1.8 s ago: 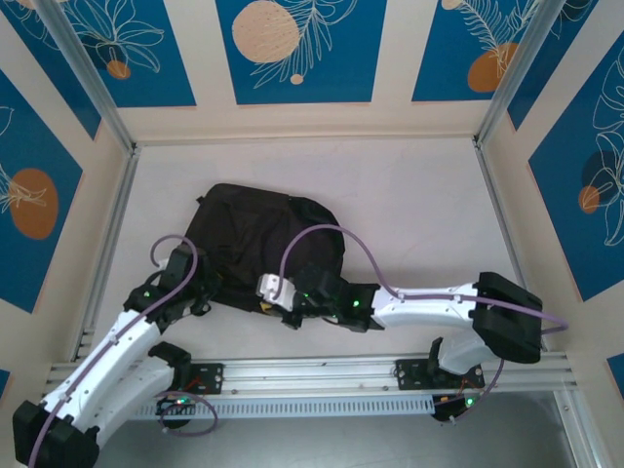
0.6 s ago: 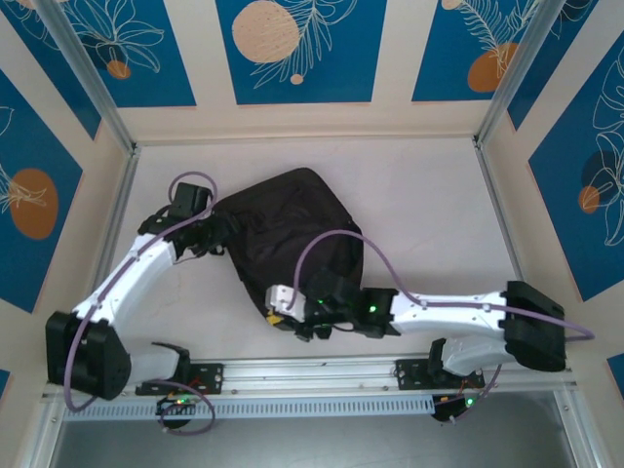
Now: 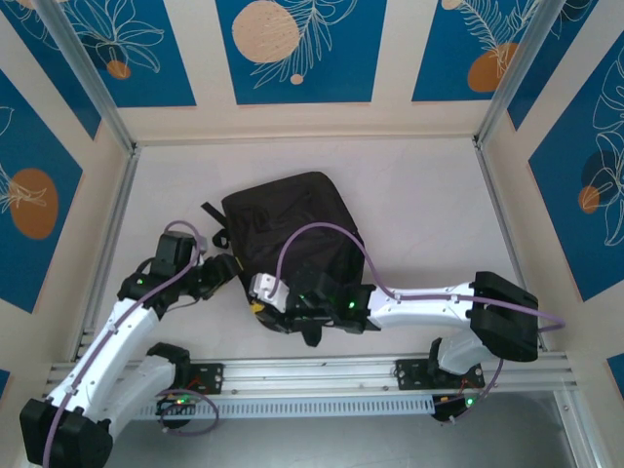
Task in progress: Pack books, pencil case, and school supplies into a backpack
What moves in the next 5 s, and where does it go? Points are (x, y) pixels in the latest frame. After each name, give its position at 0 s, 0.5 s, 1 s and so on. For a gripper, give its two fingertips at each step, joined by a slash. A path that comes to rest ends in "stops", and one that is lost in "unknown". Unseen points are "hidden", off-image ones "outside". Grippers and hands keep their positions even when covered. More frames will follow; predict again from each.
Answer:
black backpack: (293, 247) (293, 247) (293, 247) (290, 246) (283, 242) (282, 242) (281, 242) (280, 242) (269, 240) stops
left gripper: (238, 259)/(234, 280) (245, 269)/(246, 275) (238, 271)/(240, 275) (228, 262)/(230, 267) (230, 227)/(232, 232) (227, 269)/(212, 296) (228, 273)/(222, 288) (227, 274)/(228, 280) (213, 247)/(213, 254) (214, 262)/(203, 282) (213, 279)/(209, 291)
right gripper: (253, 309)/(252, 305) (259, 306)/(258, 302) (280, 310)/(279, 306) (310, 290)/(309, 285) (269, 312)/(266, 304) (253, 304)/(251, 298) (270, 308)/(267, 302) (286, 310)/(283, 304) (255, 304)/(252, 299) (240, 305)/(237, 299) (246, 310)/(244, 304)

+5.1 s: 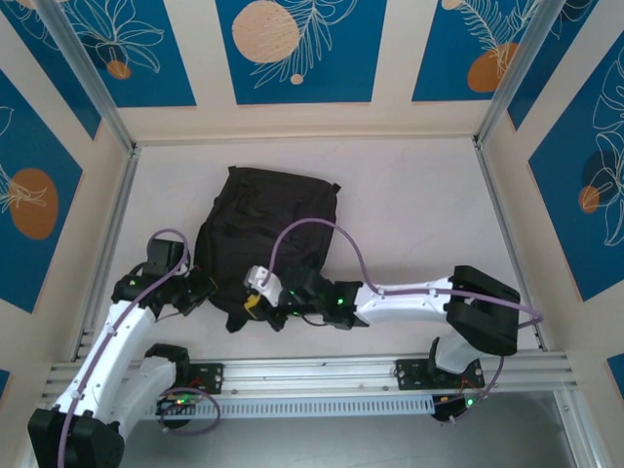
left gripper: (213, 282)/(211, 291) (215, 280)/(215, 286) (208, 264)/(209, 270) (209, 270)/(210, 276) (213, 258)/(214, 264) (237, 270)/(216, 291) (234, 271)/(220, 287) (230, 271)/(224, 284) (226, 270)/(227, 288) (221, 268)/(230, 292) (220, 272)/(226, 289)
right gripper: (249, 311)/(246, 305) (267, 313)/(264, 307) (261, 309)/(258, 303) (268, 315)/(264, 309) (265, 316)/(261, 310) (270, 299)/(270, 285) (278, 306)/(276, 295) (287, 313)/(283, 306) (288, 307)/(284, 301) (289, 301)/(286, 295) (289, 299)/(286, 293)

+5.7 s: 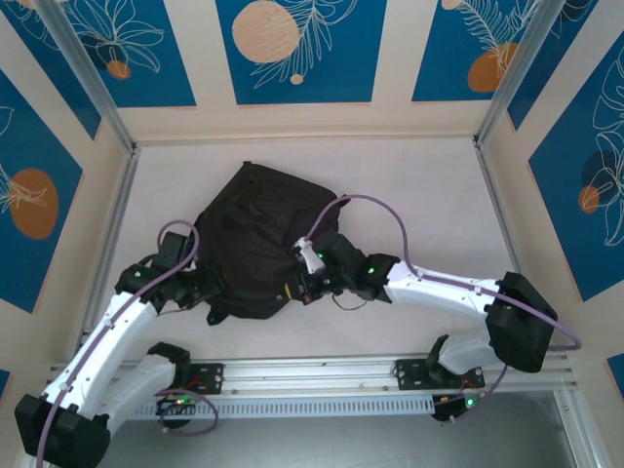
black backpack: (265, 240) (263, 240) (262, 240) (260, 240) (258, 239) (259, 238) (274, 239) (302, 251) stops
left gripper: (218, 278)/(221, 286) (240, 284)/(223, 303) (237, 292)/(230, 305) (231, 296)/(229, 302) (230, 296)/(228, 302) (234, 293)/(232, 299) (269, 294)/(267, 300) (334, 303)/(331, 308) (291, 273)/(287, 289) (206, 236)/(238, 252) (167, 240)/(216, 236)
right gripper: (289, 295)/(286, 291) (285, 299)/(282, 294) (285, 299)/(282, 294) (291, 289)/(288, 284) (306, 269)/(305, 264) (313, 260)/(312, 255) (326, 247)/(325, 241) (357, 245)/(356, 232) (357, 229)/(375, 223) (376, 217)/(420, 219) (403, 230)/(451, 235)

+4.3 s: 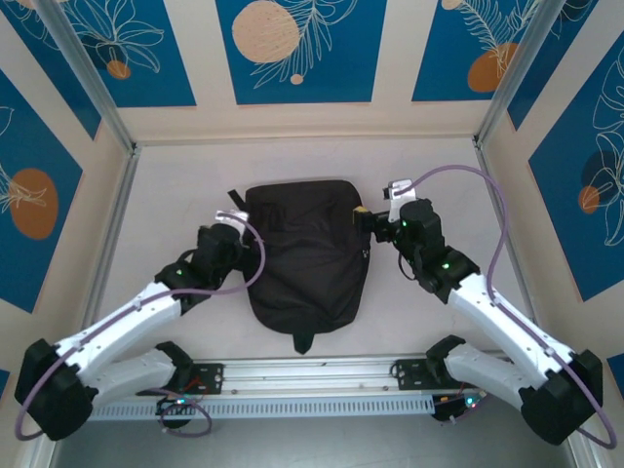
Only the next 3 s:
left gripper: (237, 228)/(257, 261) (159, 247)/(210, 239) (178, 229)/(225, 232) stops
right gripper: (359, 209)/(398, 212) (403, 229)/(452, 231) (403, 232)/(449, 241) (396, 226)/(443, 232) (390, 220)/(437, 223) stops

